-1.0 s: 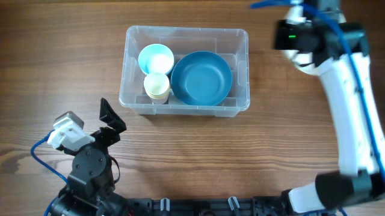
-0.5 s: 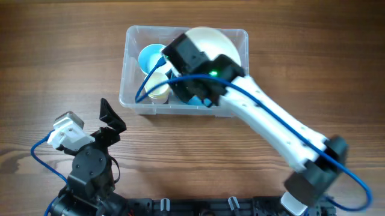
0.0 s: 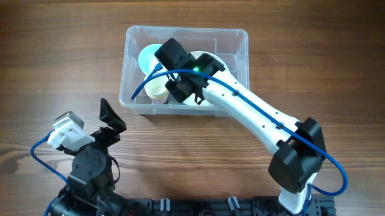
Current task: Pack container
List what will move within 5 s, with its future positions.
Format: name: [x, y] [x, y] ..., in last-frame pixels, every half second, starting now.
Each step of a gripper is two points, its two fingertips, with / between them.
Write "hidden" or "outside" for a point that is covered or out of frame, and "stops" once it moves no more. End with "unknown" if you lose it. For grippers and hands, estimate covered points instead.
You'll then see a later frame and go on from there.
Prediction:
robot's left gripper: [71, 117]/[103, 100] [71, 117]/[103, 100] [71, 117]/[103, 100] [71, 117]/[103, 100] [71, 117]/[103, 100] [71, 118]/[103, 100] [71, 118]/[103, 100] [71, 118]/[103, 100] [71, 118]/[103, 100] [44, 134]/[72, 111] [40, 148]/[67, 125]
robot's right gripper: [178, 87]/[189, 78] [253, 35]/[290, 34] [260, 33]/[297, 33] [278, 29]/[322, 30] [348, 143]/outside [293, 105]/[323, 110] [275, 111]/[307, 111] stops

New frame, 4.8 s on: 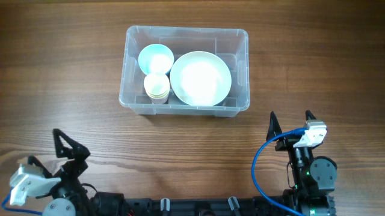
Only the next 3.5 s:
robot's left gripper: [31, 156]/[56, 130] [78, 118]/[104, 107] [105, 115]/[135, 115] stops

